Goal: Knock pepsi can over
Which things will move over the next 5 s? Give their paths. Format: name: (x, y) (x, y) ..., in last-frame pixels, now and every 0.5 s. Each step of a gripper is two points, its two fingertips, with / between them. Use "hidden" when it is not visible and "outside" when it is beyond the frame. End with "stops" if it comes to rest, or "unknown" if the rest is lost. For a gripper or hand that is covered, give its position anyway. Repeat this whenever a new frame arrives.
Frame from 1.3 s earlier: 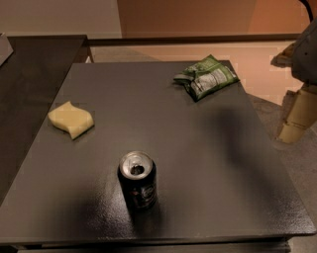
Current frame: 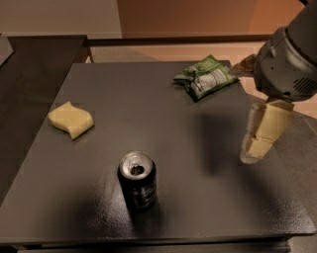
dark Pepsi can: (138, 181) (138, 181) (138, 181) (138, 181) (138, 181) (138, 181) (136, 178) (137, 171) (147, 153) (165, 140) (184, 127)
robot gripper with beige fingers: (230, 72)/(247, 161) (198, 86)/(223, 180) (165, 100)/(199, 199) (142, 113)/(177, 209) (125, 120)/(159, 215) (121, 133)/(151, 212) (121, 146)/(142, 203) (124, 151)/(137, 189) (135, 132)/(147, 169) (158, 122)/(166, 156) (180, 113)/(185, 142)

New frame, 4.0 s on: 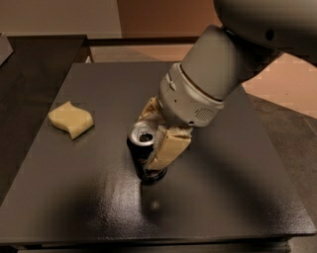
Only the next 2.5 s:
dark Pepsi can: (147, 153) (165, 140) (184, 127) (198, 121) (206, 128) (203, 132)
robot gripper with beige fingers: (135, 132)/(147, 169) (158, 122)/(166, 156) (180, 113)/(185, 142) (197, 109)/(200, 134) (204, 115)/(206, 140) (199, 120)/(201, 146)

